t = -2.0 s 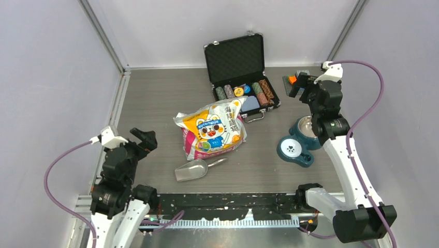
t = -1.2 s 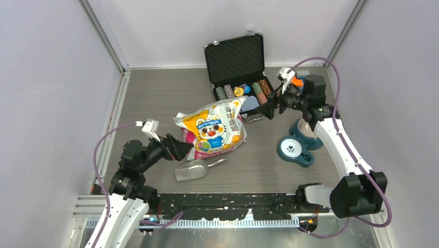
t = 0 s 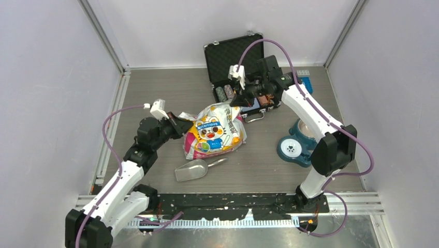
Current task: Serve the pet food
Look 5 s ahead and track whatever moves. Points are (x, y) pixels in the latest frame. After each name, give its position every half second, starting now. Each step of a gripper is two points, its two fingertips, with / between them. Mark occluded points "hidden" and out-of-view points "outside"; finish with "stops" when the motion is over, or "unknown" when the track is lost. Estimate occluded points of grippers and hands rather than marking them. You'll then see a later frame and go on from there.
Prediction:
robot's left gripper: (191, 122)/(191, 122) (187, 105)/(187, 105) (185, 79)/(193, 74) (182, 80)/(195, 72) (172, 110)/(188, 102) (176, 112)/(191, 105) (184, 107)/(197, 100) (194, 100)/(205, 92) (204, 97)/(215, 91) (207, 96)/(217, 92) (208, 97)/(216, 94)
robot's right gripper: (230, 105)/(230, 105) (223, 116)/(223, 115) (215, 130)/(215, 127) (219, 113)/(232, 99) (201, 93)/(212, 84) (205, 107)/(212, 100) (206, 107)/(207, 106) (214, 100)/(214, 99) (220, 97)/(221, 97) stops

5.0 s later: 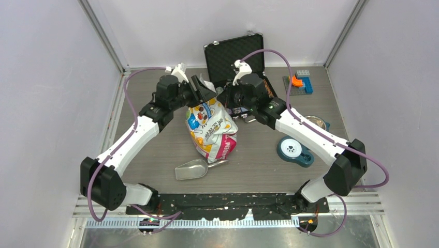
colorful pet food bag: (212, 123) (212, 123) (212, 123) (212, 123) (211, 123) (211, 123) (211, 123) (211, 123) (211, 124) (210, 120) (208, 114)
robot's left gripper: (208, 97)/(216, 94) (210, 98)/(215, 97) (216, 96)/(216, 96) (206, 106)/(207, 106) (192, 106)/(193, 106) (182, 104)/(182, 104) (172, 98)/(193, 97) (184, 88)/(205, 90) (195, 84)/(195, 84) (185, 81)/(185, 81) (183, 77)/(183, 77)
robot's right gripper: (219, 97)/(219, 97) (219, 98)/(219, 98) (219, 98)/(219, 98) (230, 93)/(230, 93) (237, 89)/(237, 89) (236, 89)/(236, 88) (226, 92)/(244, 84) (221, 95)/(241, 89) (234, 106)/(239, 104) (231, 98)/(231, 98) (227, 95)/(228, 95)

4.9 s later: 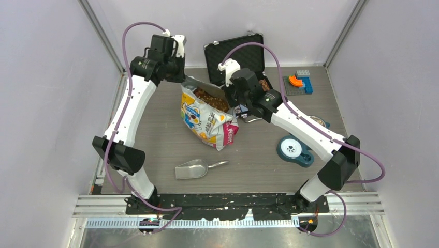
metal scoop: (196, 169) (196, 169) (196, 169) (196, 169) (196, 169) (201, 166) (205, 157) (207, 149) (207, 147) stops
robot's left gripper: (183, 77)/(183, 77) (159, 66)/(179, 65) (149, 93)/(171, 88) (157, 155)/(175, 146) (177, 173)/(188, 164) (189, 165)/(189, 165) (191, 152)/(191, 152) (191, 144)/(191, 144) (191, 139)/(191, 139) stops
robot's right gripper: (228, 95)/(228, 95) (225, 91)/(241, 82) (232, 100)/(249, 83) (234, 104)/(251, 89) (239, 101)/(258, 93) (241, 106)/(259, 101) (239, 142)/(251, 138) (230, 152)/(238, 149) (226, 146)/(229, 144) stops

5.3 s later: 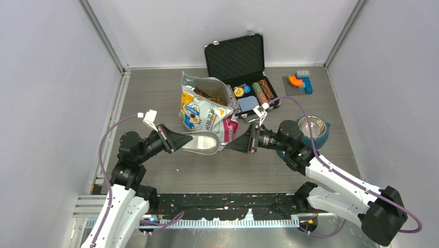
metal scoop: (207, 143) (211, 130) (219, 111) (225, 95) (218, 95) (213, 95) (207, 96) (205, 97) (212, 94) (218, 93) (217, 93)
robot's left gripper: (191, 136)/(191, 136) (180, 131)/(191, 131) (165, 120)/(181, 114) (163, 119)/(179, 112) (161, 119)/(178, 112) (165, 120)/(182, 114) (163, 119)/(180, 113) (163, 120)/(180, 114) (161, 120)/(178, 114) stops
robot's right gripper: (226, 146)/(227, 145) (231, 135)/(233, 134) (238, 90)/(243, 89) (236, 94)/(240, 91) (226, 96)/(231, 94) (219, 102)/(223, 100) (209, 105)/(213, 105) (210, 103)/(213, 105) (222, 99)/(226, 101) (232, 101)/(235, 103) (231, 99)/(234, 101)

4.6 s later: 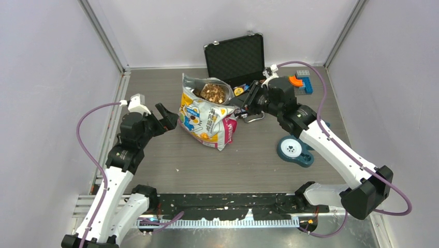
metal scoop: (219, 94) (217, 93) (215, 93) (213, 90) (210, 88) (213, 87) (215, 85) (217, 84) (234, 75) (262, 73) (300, 92)
robot's left gripper: (159, 121)/(177, 114) (159, 121)/(176, 114) (162, 121)/(179, 116) (168, 119)/(185, 117) (170, 118)/(186, 116) (172, 118)/(188, 117) (174, 118)/(189, 118) stops
robot's right gripper: (232, 101)/(235, 102) (231, 99)/(234, 101) (230, 100)/(233, 103) (229, 97)/(230, 100) (223, 94)/(224, 97) (228, 94)/(229, 97) (231, 94)/(232, 97) (233, 93)/(233, 96) (239, 89)/(239, 92) (278, 84)/(277, 87) (308, 106)/(308, 110)

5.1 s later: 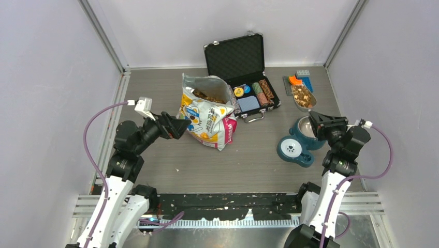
metal scoop: (304, 99) (304, 111) (308, 110) (312, 111) (315, 124) (317, 134) (317, 134) (317, 135) (318, 134) (320, 131) (321, 128)
robot's left gripper: (175, 117)/(190, 119) (175, 117)/(189, 120) (169, 114)/(186, 116) (162, 83)/(181, 84) (162, 70)/(181, 71) (163, 68)/(182, 70) (160, 66)/(179, 69) stops
robot's right gripper: (310, 112)/(310, 116) (309, 123)/(309, 127) (312, 121)/(312, 125) (316, 122)/(317, 125) (318, 133)/(318, 137) (319, 143)/(319, 148) (322, 141)/(323, 146) (326, 137)/(328, 142) (328, 135)/(330, 140) (327, 131)/(329, 136) (331, 124)/(334, 129)

